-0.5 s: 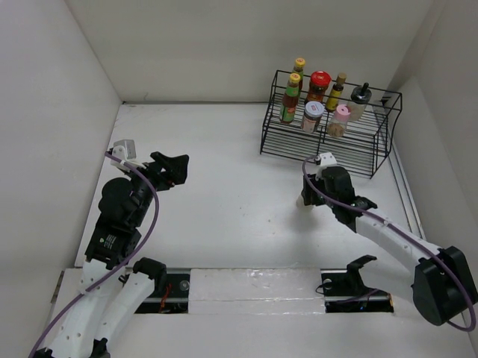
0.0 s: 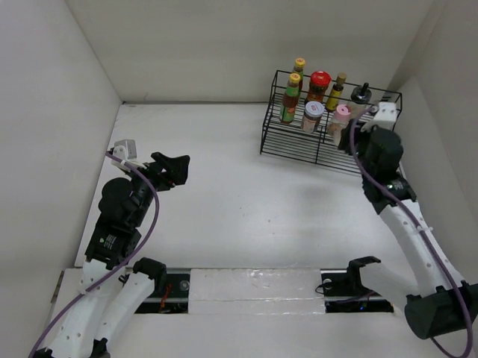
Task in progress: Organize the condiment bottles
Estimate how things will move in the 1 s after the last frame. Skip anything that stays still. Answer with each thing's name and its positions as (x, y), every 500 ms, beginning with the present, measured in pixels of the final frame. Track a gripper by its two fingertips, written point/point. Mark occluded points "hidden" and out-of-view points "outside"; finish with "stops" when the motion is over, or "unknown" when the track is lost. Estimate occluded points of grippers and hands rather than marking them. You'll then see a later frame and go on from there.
clear shaker with pale yellow lid: (342, 137) (352, 134) (361, 131)
robot's right gripper: (344, 129)/(361, 131) (363, 123)/(378, 126) (359, 118)/(386, 123)

